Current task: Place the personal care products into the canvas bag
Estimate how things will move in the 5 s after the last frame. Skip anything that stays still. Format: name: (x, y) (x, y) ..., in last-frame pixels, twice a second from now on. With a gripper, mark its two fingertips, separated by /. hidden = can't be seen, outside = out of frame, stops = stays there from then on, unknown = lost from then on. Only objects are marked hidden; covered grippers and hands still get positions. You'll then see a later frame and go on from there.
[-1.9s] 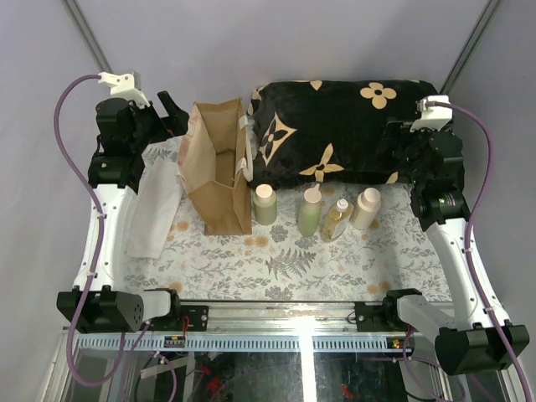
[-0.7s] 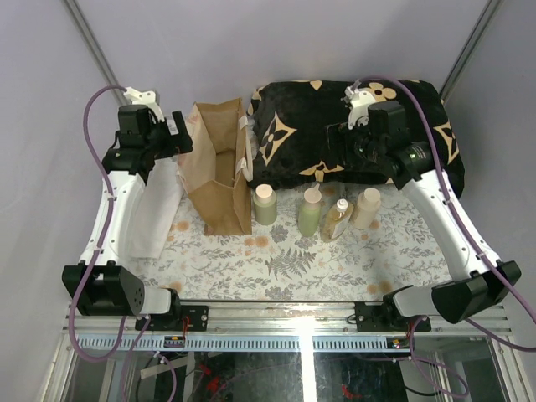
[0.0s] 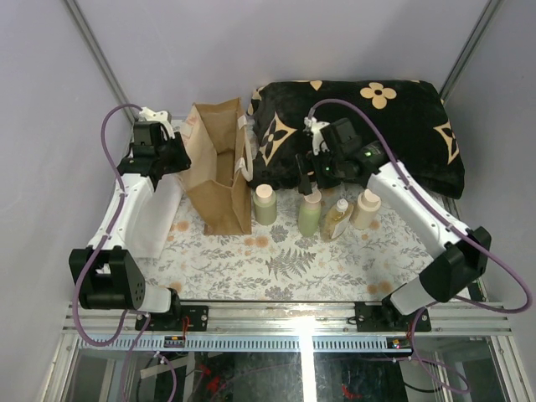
green pump bottle: (310, 212) (310, 212) (310, 211) (310, 202) (305, 158) (291, 136) (269, 117) (238, 117) hidden hidden hidden
robot's left gripper: (181, 162)/(189, 160) (185, 157)/(190, 156) (187, 156)/(191, 156) (192, 154)/(193, 154) (193, 155)/(194, 155) (194, 155)/(195, 155) stops
robot's right gripper: (300, 190)/(325, 182) (304, 199)/(327, 192) (303, 199)/(317, 194) (302, 190)/(317, 184) (296, 137)/(313, 131) (280, 122)/(296, 113) (255, 94)/(269, 83) (222, 96)/(234, 85) (208, 129)/(217, 119) (220, 182)/(229, 172) (218, 186)/(227, 175)

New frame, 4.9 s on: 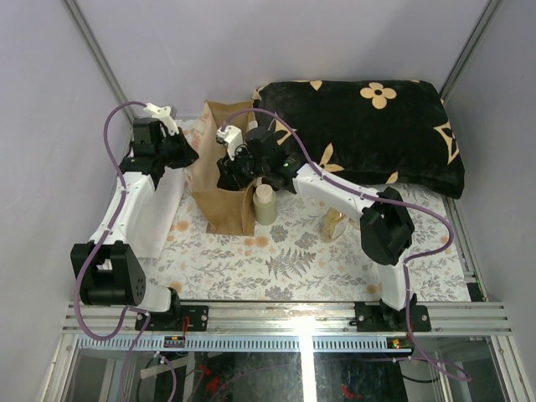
clear amber bottle: (336, 221) (336, 221) (336, 221) (336, 221) (336, 221) (335, 221) (335, 219) (335, 216) (335, 214) (329, 192) (303, 147)
robot's right gripper: (218, 185)/(226, 175) (216, 184)/(228, 169) (256, 129)/(287, 107) (306, 173)/(340, 168) (328, 195)/(359, 204) (323, 206)/(352, 216) (329, 208)/(347, 213) (327, 202)/(349, 204) (331, 198)/(348, 199) (325, 183)/(343, 182) (304, 124)/(323, 120)

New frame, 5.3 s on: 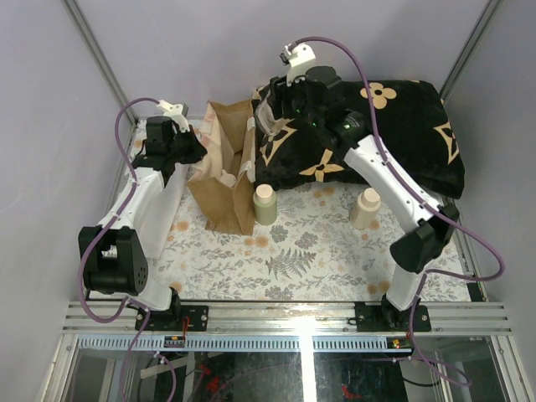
clear amber bottle: (273, 113) (238, 115) (227, 139) (230, 166) (233, 180) stops
robot's right gripper: (269, 99)/(286, 91) (231, 91)/(245, 82) (215, 125)/(227, 116) (214, 150)/(225, 139) (219, 173)/(229, 162) (213, 167)/(230, 148) (237, 139)/(263, 117) (270, 201)/(293, 182) (258, 211)/(279, 193) (253, 212)/(272, 194) (253, 206)/(268, 191)

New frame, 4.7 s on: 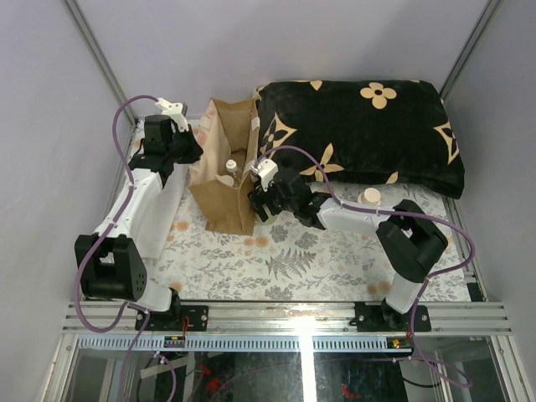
green bottle with cream cap: (265, 205) (269, 189) (279, 155) (283, 118) (256, 115) (235, 117) (237, 141) (237, 146) stops
robot's right gripper: (254, 208)/(270, 193) (254, 205)/(269, 191) (280, 186)/(298, 173) (272, 112)/(296, 97) (241, 119)/(259, 103) (223, 116)/(239, 99) (225, 144)/(239, 130) (226, 144)/(241, 130) (224, 137)/(243, 121) (281, 110)/(313, 94) (337, 170)/(369, 170)

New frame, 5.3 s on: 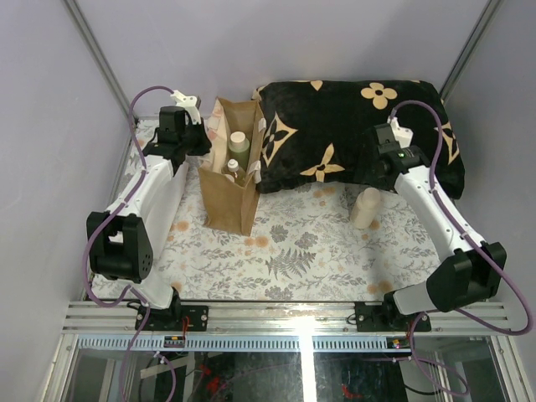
cream bottle: (365, 209) (365, 209) (365, 209) (365, 208) (364, 208) (364, 209) (366, 195) (365, 165) (335, 114) (277, 102) (247, 117)
robot's right gripper: (365, 181)/(397, 190) (354, 203)/(383, 211) (351, 201)/(380, 207) (355, 202)/(377, 206) (355, 202)/(377, 205) (354, 203)/(377, 206) (355, 197)/(378, 200) (356, 162)/(381, 164) (333, 106)/(357, 105) (268, 99)/(288, 91) (242, 115)/(260, 105)

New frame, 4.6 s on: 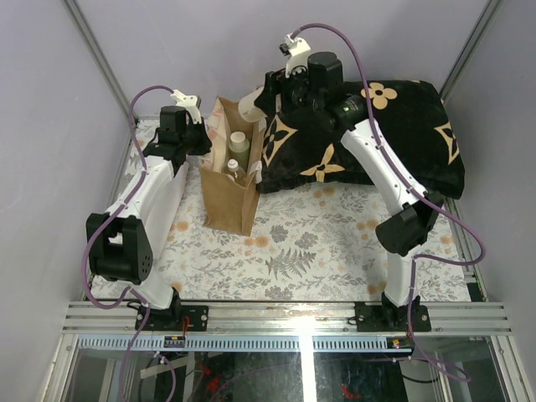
cream bottle: (260, 102) (245, 124) (243, 147) (239, 152) (239, 152) (238, 150) (241, 145) (251, 139) (257, 136) (258, 138) (256, 147)
robot's right gripper: (256, 101)/(275, 92) (239, 129)/(256, 119) (236, 149)/(252, 136) (231, 156)/(246, 140) (227, 154)/(246, 134) (224, 149)/(239, 135) (225, 141)/(241, 128) (234, 135)/(251, 122) (247, 123)/(265, 111) (246, 125)/(264, 114) (247, 118)/(271, 103)

